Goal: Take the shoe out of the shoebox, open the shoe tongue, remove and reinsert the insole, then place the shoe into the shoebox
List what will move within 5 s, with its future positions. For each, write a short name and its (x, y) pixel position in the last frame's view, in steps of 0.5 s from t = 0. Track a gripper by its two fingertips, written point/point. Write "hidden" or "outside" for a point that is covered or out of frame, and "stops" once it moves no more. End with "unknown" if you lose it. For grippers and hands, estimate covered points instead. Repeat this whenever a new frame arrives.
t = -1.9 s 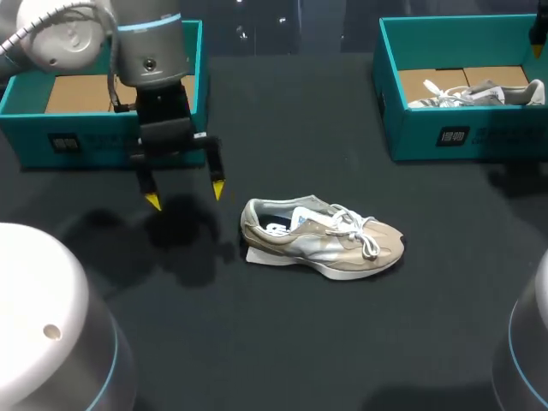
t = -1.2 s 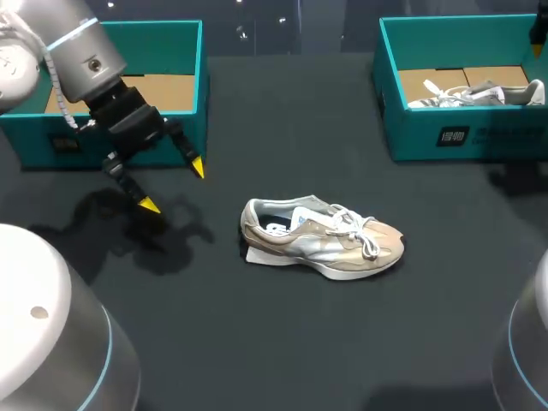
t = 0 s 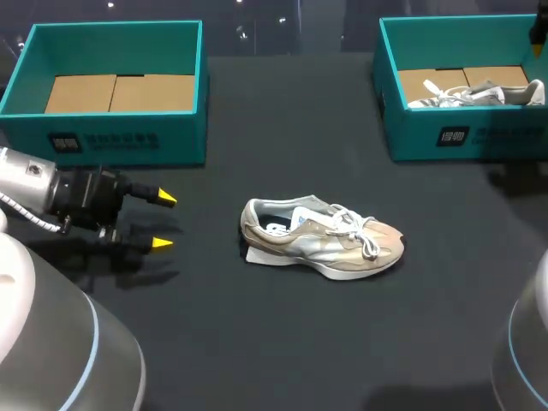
robot's left gripper: (174, 209)/(171, 245) (178, 209)/(174, 245) (195, 209)/(191, 245) (222, 208)/(217, 243) (241, 209)/(235, 244) (256, 213)/(252, 247) (270, 218)/(265, 252) (278, 222)/(274, 253) stops

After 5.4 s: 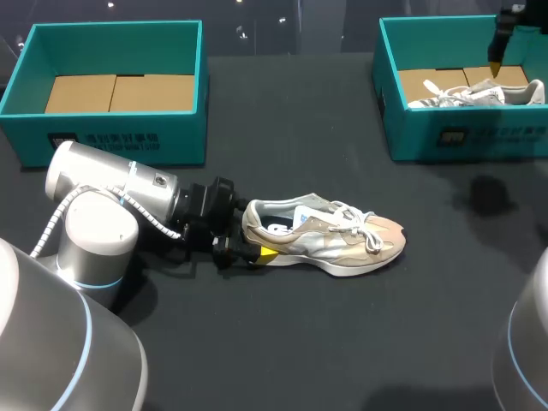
robot's right gripper: (493, 79)/(546, 83) (414, 138)/(470, 143) (390, 152)/(445, 156) (345, 181)/(401, 184) (311, 197)/(363, 198) (291, 217)/(340, 216) (279, 223)/(325, 218) (285, 225)/(328, 215) (306, 227)/(339, 216) (323, 223)/(334, 219) (339, 209)/(340, 208)

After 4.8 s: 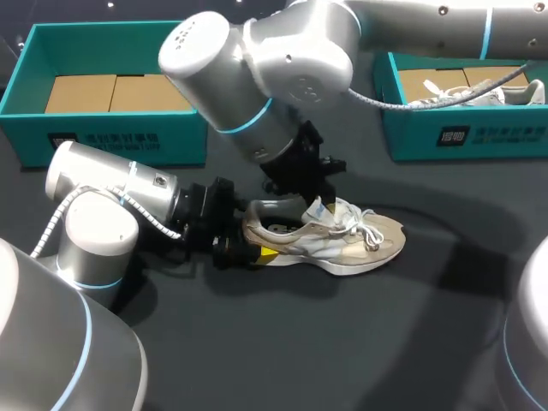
robot's right gripper: (330, 213)/(332, 212) (346, 207)/(347, 206) (367, 208)/(368, 207) (385, 217)/(399, 215) (389, 205)/(425, 198) (362, 167)/(383, 157) (323, 164)/(323, 164) (291, 197)/(291, 197) (278, 214)/(278, 214) (281, 217)/(281, 216) (282, 218)/(282, 218)

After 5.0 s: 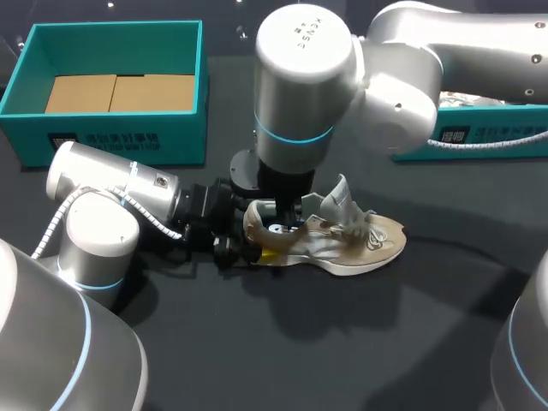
black insole with white logo: (321, 241) (321, 241) (321, 241) (321, 241) (322, 241) (323, 240) (320, 237) (309, 231) (296, 223) (292, 221) (292, 221)
robot's right gripper: (282, 218)/(282, 218) (286, 226)/(286, 226) (308, 231)/(308, 231) (317, 243)/(318, 228) (316, 248)/(316, 244) (317, 247)/(317, 245) (324, 234)/(323, 232) (303, 223)/(302, 221) (286, 218)/(283, 210) (290, 220)/(285, 202) (277, 222)/(274, 207)

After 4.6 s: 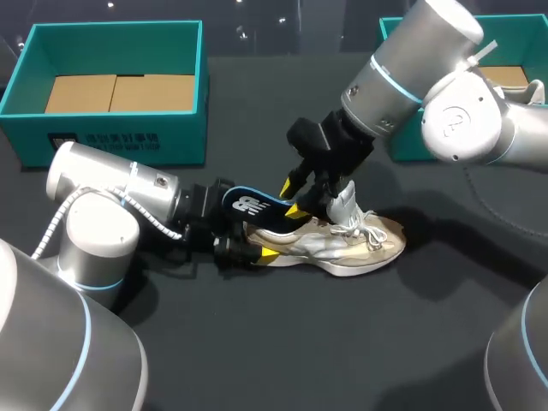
black insole with white logo: (292, 221) (292, 221) (288, 220) (269, 209) (259, 195) (294, 183) (328, 176) (360, 185) (373, 191) (375, 195) (376, 199)
robot's right gripper: (288, 219)/(284, 203) (276, 223)/(273, 209) (268, 220)/(268, 218) (239, 208)/(239, 206) (219, 190)/(219, 188) (256, 168)/(256, 166) (311, 158)/(311, 157) (348, 168)/(347, 166) (357, 175)/(356, 174) (364, 182)/(363, 181) (364, 181)/(363, 180)

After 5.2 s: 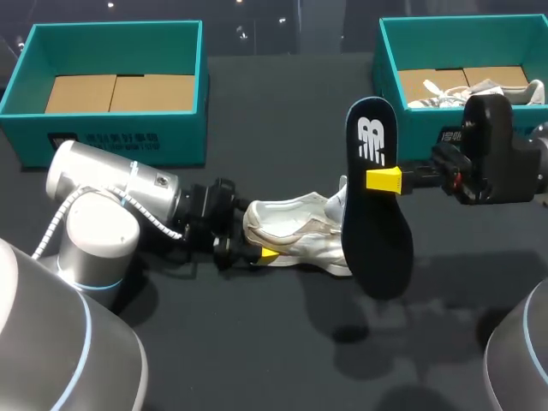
robot's left gripper: (277, 224)/(276, 256) (263, 217)/(263, 252) (260, 215)/(260, 251) (259, 202)/(257, 239) (262, 203)/(258, 240) (269, 200)/(261, 235) (269, 204)/(261, 238) (280, 179)/(270, 215) (308, 180)/(299, 211) (315, 205)/(311, 219) (314, 215)/(313, 216)

